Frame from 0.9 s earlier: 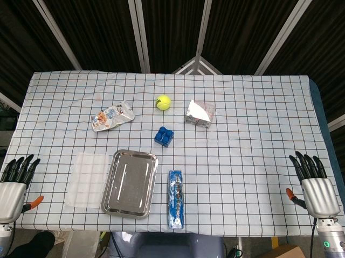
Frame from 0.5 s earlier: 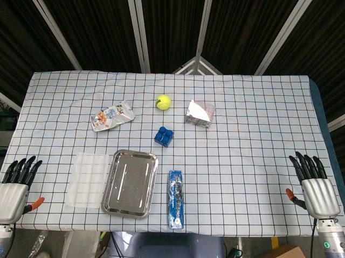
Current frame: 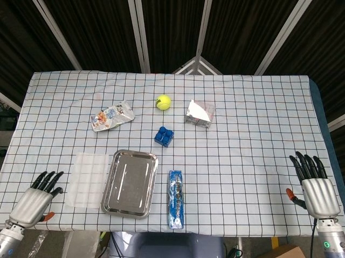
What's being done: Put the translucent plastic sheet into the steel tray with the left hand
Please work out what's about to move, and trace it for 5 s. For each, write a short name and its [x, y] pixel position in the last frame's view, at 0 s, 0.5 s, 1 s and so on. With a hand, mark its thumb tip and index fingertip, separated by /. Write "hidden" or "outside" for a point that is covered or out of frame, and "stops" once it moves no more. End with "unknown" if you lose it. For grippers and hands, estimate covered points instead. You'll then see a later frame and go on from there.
translucent plastic sheet: [87, 180] [87, 180] [88, 180] [89, 178] [89, 177] [99, 170] [118, 175] [129, 182] [128, 182] [129, 182] [131, 183]
left hand: [53, 213]/[61, 191] [61, 205]/[71, 190] [69, 199]/[78, 189] [74, 196]/[82, 189] [76, 194]/[81, 187] [82, 168]/[85, 164] [104, 181]/[109, 176] [118, 198]/[124, 193] [115, 200]/[121, 195] [113, 201]/[121, 195] [110, 200]/[121, 189]

